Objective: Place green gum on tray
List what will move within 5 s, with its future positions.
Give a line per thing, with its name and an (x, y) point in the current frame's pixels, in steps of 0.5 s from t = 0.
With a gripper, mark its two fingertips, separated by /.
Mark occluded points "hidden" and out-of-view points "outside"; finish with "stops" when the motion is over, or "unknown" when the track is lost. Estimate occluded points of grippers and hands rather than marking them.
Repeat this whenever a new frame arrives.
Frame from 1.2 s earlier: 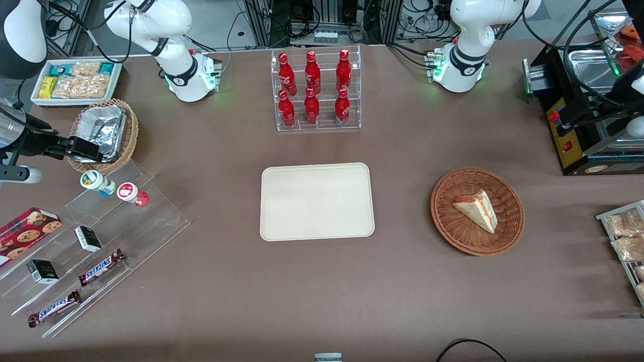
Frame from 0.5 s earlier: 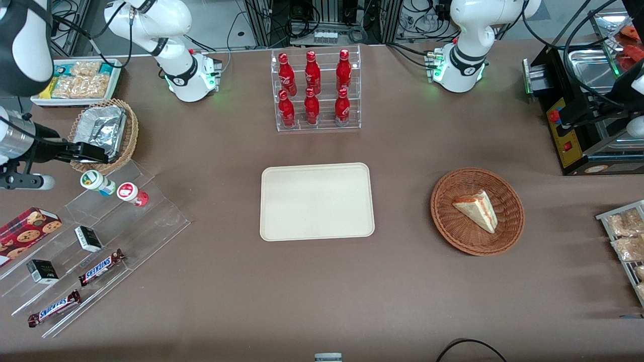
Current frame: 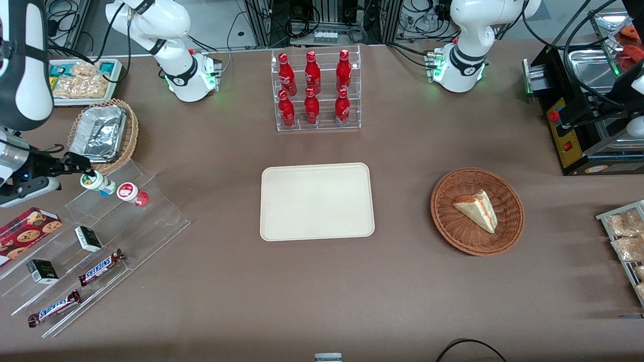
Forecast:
gripper: (62, 186)/(93, 174) (75, 189)/(103, 174) (79, 189)/(107, 174) (80, 190)/(108, 174) (79, 189)/(106, 174) (86, 187)/(103, 177) (87, 188)/(105, 176) (155, 187)/(175, 177) (241, 189)/(259, 184) (291, 191)/(308, 189) (304, 188)/(320, 187)

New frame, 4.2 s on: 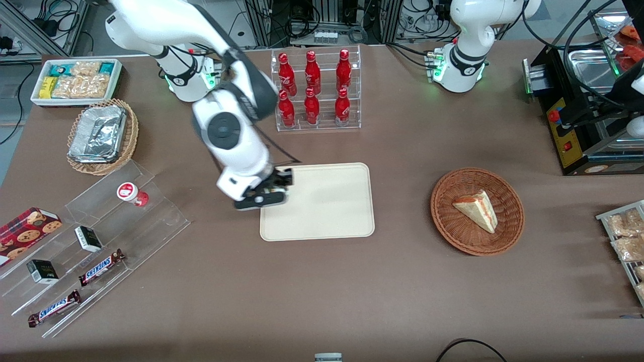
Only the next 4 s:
gripper: (267, 191)/(285, 188) (298, 190)/(315, 189) (308, 186)/(324, 185) (307, 189)/(324, 188) (297, 190)/(324, 190) (248, 173)/(279, 173) (168, 153)/(202, 152) (100, 150)/(133, 148) (68, 150)/(100, 148)

